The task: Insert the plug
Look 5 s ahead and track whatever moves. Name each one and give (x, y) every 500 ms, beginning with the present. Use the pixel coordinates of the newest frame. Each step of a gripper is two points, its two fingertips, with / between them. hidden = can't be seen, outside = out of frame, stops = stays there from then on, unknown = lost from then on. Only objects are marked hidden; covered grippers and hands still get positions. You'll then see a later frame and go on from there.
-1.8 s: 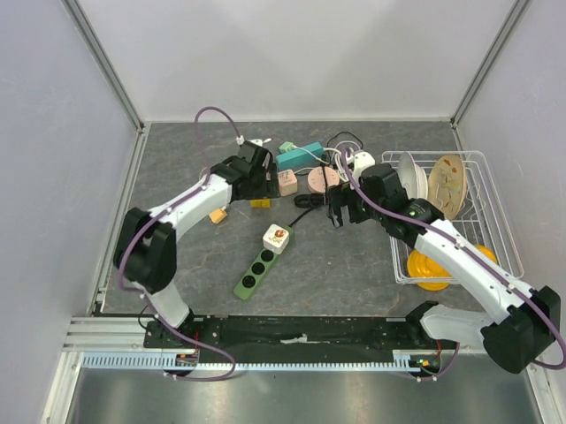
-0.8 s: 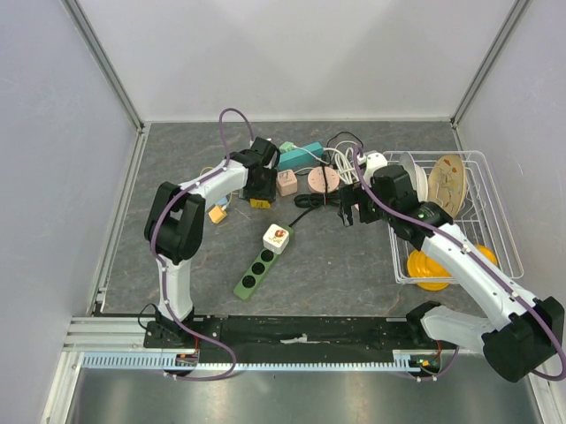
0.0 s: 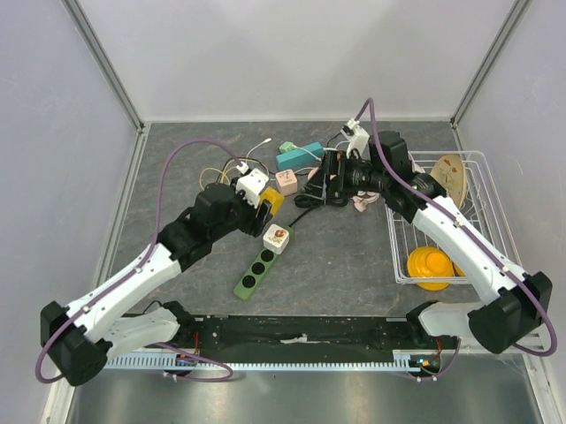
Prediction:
yellow cube adapter: (271, 201) (279, 206) (281, 208) (282, 211) (282, 210) (325, 175) (334, 184) (337, 187) (338, 193) (327, 208) (280, 237)
green power strip: (264, 262) (264, 262) (264, 262) (264, 262) (264, 262) (264, 262) (264, 262) (268, 262) (283, 261) stops
white cube adapter: (276, 238) (276, 238) (276, 238) (276, 238) (276, 238) (276, 238) (276, 238) (282, 239) (302, 243) stops
robot's left gripper: (254, 200)/(271, 214) (264, 201)/(278, 219) (267, 201)/(281, 219) (267, 205)/(281, 223) (263, 204)/(282, 225) (249, 239)/(271, 251) (251, 264)/(268, 270) (257, 266)/(269, 273) (276, 260)/(284, 273) (278, 234)/(298, 256) (211, 228)/(239, 227)
robot's right gripper: (302, 190)/(322, 188) (280, 193)/(295, 194) (271, 200)/(284, 201) (269, 212)/(280, 211) (274, 211)/(284, 209) (322, 178)/(338, 172) (330, 188)/(347, 181) (333, 190)/(350, 182) (335, 196)/(352, 187) (328, 212)/(340, 197) (282, 244)/(284, 224)

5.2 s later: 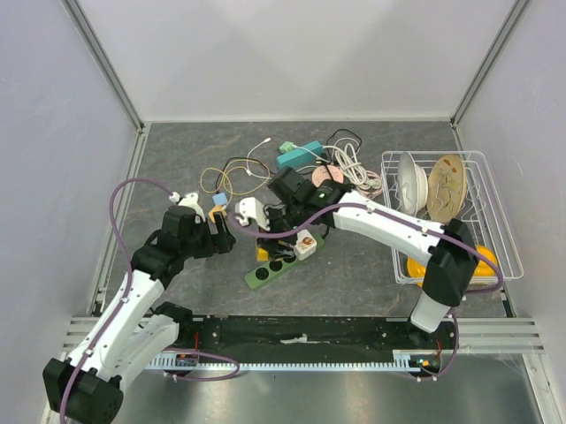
yellow cube adapter: (267, 250) (266, 268) (275, 262) (275, 261) (271, 255) (268, 249) (267, 246) (265, 244) (261, 236) (263, 233) (264, 230)
robot's left gripper: (206, 244)/(233, 239) (213, 255)/(237, 248) (224, 262)/(246, 254) (230, 264)/(252, 257) (242, 246)/(258, 238) (258, 249)/(269, 242) (264, 251)/(271, 246) (265, 252)/(270, 247) (257, 241)/(263, 236) stops
robot's right gripper: (270, 257)/(267, 237) (272, 276)/(266, 256) (280, 269)/(275, 250) (280, 269)/(274, 250) (276, 264)/(269, 243) (275, 260)/(268, 238) (272, 257)/(266, 236) (272, 259)/(267, 237) (264, 242)/(278, 215) (257, 250)/(283, 233) (258, 240)/(284, 225)

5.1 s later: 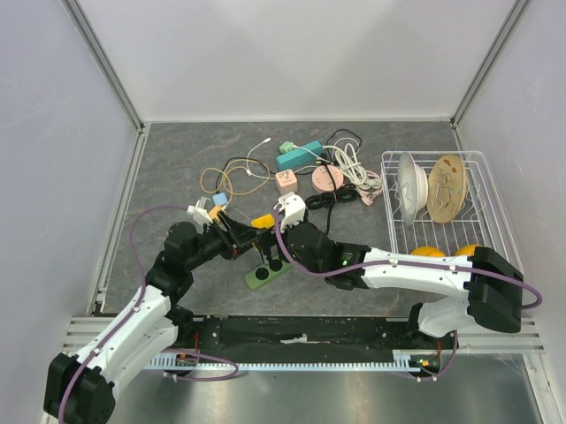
yellow cube adapter: (264, 229) (266, 230) (268, 233) (277, 247) (272, 257) (272, 254) (272, 255) (267, 256) (269, 257) stops
robot's left gripper: (259, 239)/(264, 231) (261, 242)/(266, 233) (262, 246)/(267, 237) (239, 246)/(254, 234) (229, 251)/(249, 243) (228, 253)/(248, 245) (228, 254)/(249, 246) (231, 256)/(252, 248) (239, 261)/(259, 254) (242, 268)/(261, 261) (246, 272)/(265, 265)
robot's right gripper: (257, 240)/(282, 225) (256, 240)/(275, 226) (259, 244)/(276, 230) (274, 258)/(289, 243) (267, 266)/(283, 253) (266, 263)/(283, 251) (266, 266)/(283, 253) (262, 265)/(278, 252) (267, 270)/(283, 258) stops

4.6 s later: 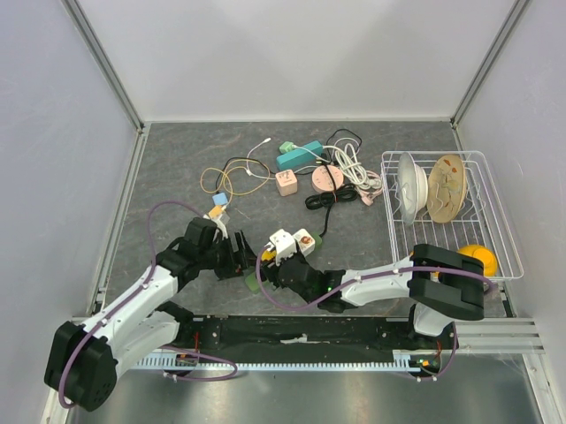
robot's left gripper: (243, 272)/(262, 265) (246, 272)/(265, 266) (245, 275)/(263, 267) (245, 269)/(263, 262) (228, 243)/(247, 235) (218, 248)/(239, 241) (220, 255)/(241, 251) (222, 256)/(243, 253) (222, 256)/(243, 253) (230, 250)/(252, 252) (275, 235)/(298, 248)
robot's right gripper: (266, 269)/(282, 257) (266, 270)/(283, 259) (266, 272)/(283, 261) (266, 272)/(283, 260) (276, 296)/(296, 274) (257, 261)/(281, 242) (263, 266)/(284, 249) (265, 265)/(279, 253) (264, 265)/(279, 253) (272, 216)/(301, 201) (344, 208)/(376, 203)

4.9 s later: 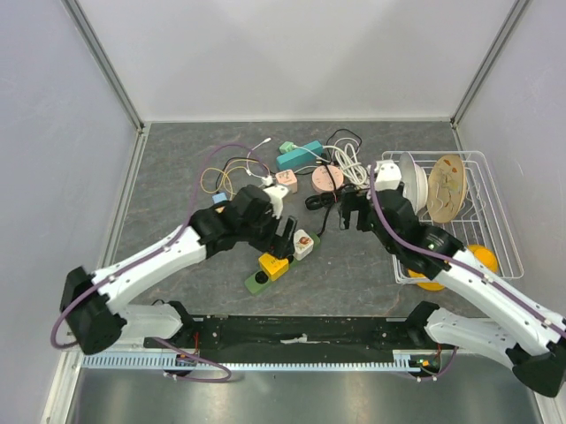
yellow cube adapter: (274, 265) (274, 264) (274, 263) (257, 261) (220, 255) stops
green power strip: (283, 263) (283, 263) (283, 263) (262, 260) (224, 251) stops
white cube adapter: (301, 244) (300, 244) (299, 245) (266, 235) (218, 226) stops
round pink socket: (327, 178) (327, 178) (327, 178) (327, 179) (327, 179) (327, 180) (326, 179) (323, 198) (311, 257) (315, 281) (315, 281)
pink cube adapter: (287, 182) (287, 182) (287, 182) (279, 179) (260, 170) stops
bundled white cord: (350, 163) (350, 163) (350, 163) (350, 163) (350, 163) hidden hidden (348, 166) (335, 187) (325, 206) (323, 210)
robot's left gripper: (269, 237)/(293, 250) (296, 230)/(318, 247) (288, 231)/(310, 249) (243, 222)/(268, 233) (202, 221)/(229, 226) (209, 205)/(239, 209) (204, 219)/(233, 223) stops
robot's right gripper: (340, 207)/(372, 202) (352, 218)/(383, 214) (352, 224)/(382, 219) (347, 218)/(377, 212) (345, 207)/(373, 203) (326, 182)/(350, 179) (320, 179)/(343, 177) (321, 196)/(343, 194) (303, 258)/(325, 250) (314, 235)/(339, 228) (318, 229)/(337, 222)

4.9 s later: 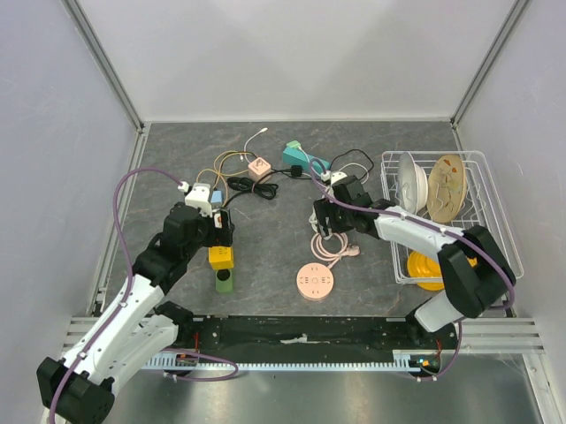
small blue charger: (216, 197) (216, 197) (216, 197) hidden (215, 201) (215, 201) hidden hidden (286, 208) (293, 212) (298, 216)
small orange charger: hidden hidden hidden (204, 215) (204, 215) (204, 215) (208, 203) (215, 192) stops
teal power strip: (306, 162) (302, 158) (298, 152) (295, 147) stops
bundled white cord: (324, 210) (319, 208) (317, 191) (318, 189) stops
robot's left gripper: (204, 222)/(232, 225) (204, 222)/(232, 225) (204, 223)/(232, 226) (200, 201)/(226, 198) (199, 202)/(220, 198) (209, 201)/(220, 199) (208, 163)/(220, 162) (259, 119)/(274, 123) (272, 203)/(282, 211) (290, 208)/(297, 220) (292, 210)/(299, 222)
robot's right gripper: (320, 229)/(340, 222) (320, 227)/(323, 226) (321, 200)/(321, 200) (316, 188)/(335, 184) (332, 197)/(357, 191) (335, 206)/(360, 200) (335, 206)/(361, 199) (341, 201)/(368, 194) (332, 197)/(355, 189) (300, 203)/(315, 203) (291, 206)/(301, 209)

